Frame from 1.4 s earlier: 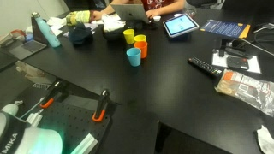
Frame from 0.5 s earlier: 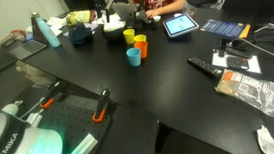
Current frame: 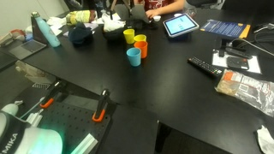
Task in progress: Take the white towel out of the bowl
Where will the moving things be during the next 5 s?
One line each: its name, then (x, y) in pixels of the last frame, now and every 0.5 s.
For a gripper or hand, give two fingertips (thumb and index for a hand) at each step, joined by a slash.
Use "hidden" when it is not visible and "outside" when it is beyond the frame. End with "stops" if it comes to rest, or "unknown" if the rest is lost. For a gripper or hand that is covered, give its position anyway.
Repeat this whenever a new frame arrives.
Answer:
white towel: (113, 24) (114, 25) (114, 25) (114, 25) (115, 24) (117, 22) (119, 20) (122, 28) (115, 43) (101, 41) (103, 55)
gripper: (129, 18)/(113, 21) (119, 11)/(107, 15) (111, 19)/(102, 24) (114, 22)/(109, 28) (113, 24)/(112, 26) (113, 22)/(112, 23) (117, 12)/(116, 13) (119, 21)/(118, 21) (112, 37)/(111, 37) (98, 33)/(96, 34) (98, 32)/(94, 35)

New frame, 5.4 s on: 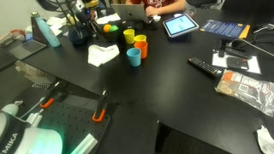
white towel: (103, 55) (103, 55) (103, 55) (103, 55) (103, 55) (104, 53) (104, 53) (100, 57) (95, 59) (87, 58) (85, 49)
gripper: (101, 35)/(99, 39) (100, 42)/(97, 47) (101, 41)/(98, 47) (103, 45)/(100, 50) (103, 48)/(102, 49) (105, 44)/(105, 44) (98, 41)/(98, 41) (89, 52)/(89, 52) (85, 54)/(84, 54) (75, 52)/(75, 52) (77, 44)/(77, 44)

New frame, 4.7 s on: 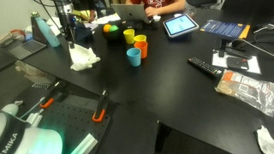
white towel: (83, 58) (86, 45) (89, 31) (92, 20) (95, 28) (104, 50) stops
gripper: (74, 48)/(73, 48) (78, 42)/(77, 42) (82, 22)/(82, 23) outside (89, 11)/(88, 11) (96, 28)/(94, 30) (99, 31)/(94, 36) (100, 36)/(97, 39) (101, 37)/(98, 38) (101, 42)/(99, 41) (98, 44)/(97, 43)

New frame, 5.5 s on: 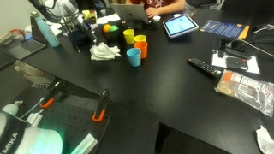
gripper: (99, 47)/(99, 45) (101, 48)/(101, 47) (102, 43)/(102, 43) (106, 36)/(106, 35) (106, 39)/(106, 39) (99, 41)/(98, 40) (99, 42)/(97, 42) (101, 47)/(101, 47) (104, 48)/(103, 48) (106, 49)/(105, 48) (105, 51)/(105, 51)

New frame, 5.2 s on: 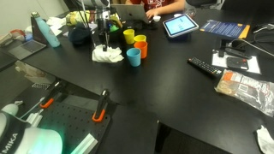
clear drinking glass: (191, 13) (191, 13) (191, 13) (191, 13) (191, 13) (192, 13) (193, 13) (194, 12) (185, 3) (173, 4) (168, 7)
hand on the right: (146, 15)/(148, 18) (148, 12)/(151, 16) (151, 10)/(153, 14) (157, 9)/(160, 11) (179, 11)/(183, 10) (184, 12)/(190, 11) (187, 13)/(195, 12) (189, 14)/(198, 12) (179, 5)/(187, 3) (167, 4)/(172, 4) (162, 6)/(166, 7)
gripper: (106, 52)/(106, 52) (107, 41)/(106, 42) (104, 45)/(103, 46) (97, 53)/(93, 54) (99, 47)/(91, 53) (105, 41)/(97, 48) (105, 49)/(98, 55) (112, 53)/(106, 57) (116, 52)/(111, 56) (119, 49)/(114, 54) (123, 44)/(116, 50)

